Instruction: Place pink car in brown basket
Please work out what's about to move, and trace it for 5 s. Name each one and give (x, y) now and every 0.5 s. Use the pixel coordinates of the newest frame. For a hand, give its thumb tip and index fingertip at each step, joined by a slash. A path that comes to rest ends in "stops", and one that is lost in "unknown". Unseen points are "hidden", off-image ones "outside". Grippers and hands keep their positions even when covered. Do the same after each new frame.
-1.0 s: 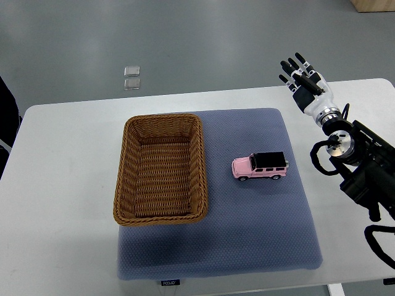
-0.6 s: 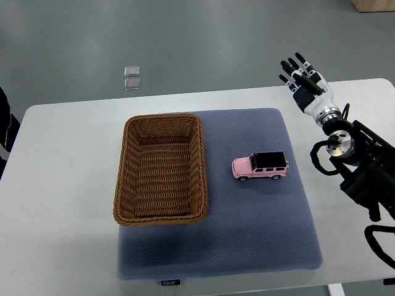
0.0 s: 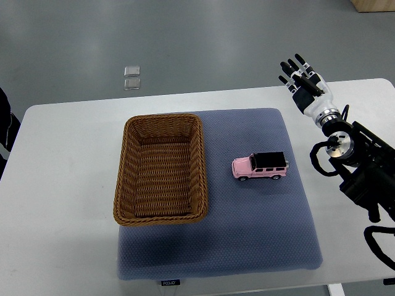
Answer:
pink toy car: (260, 166) (260, 166) (260, 166) (260, 166) (260, 166) (260, 166) (261, 170) (263, 147) (246, 124) (183, 132) (168, 161)
five-fingered robot hand: (294, 77)/(296, 55) (299, 70)/(302, 47) (254, 77)/(258, 38) (269, 150)/(249, 115) (280, 173)/(255, 141) (270, 181)/(248, 155) (265, 176)/(249, 159) (266, 151)/(250, 135) (249, 126)/(234, 110) (187, 132)/(170, 117) (171, 163)/(155, 148)

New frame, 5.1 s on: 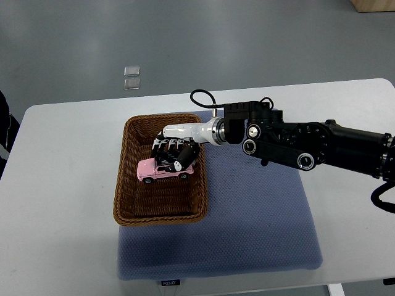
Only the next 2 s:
pink toy car: (165, 168) (164, 172) (162, 176) stops
five-fingered robot hand: (168, 170)/(152, 155) (167, 167)/(147, 143) (166, 164)/(143, 131) (221, 109)/(218, 84) (254, 75)/(264, 57)

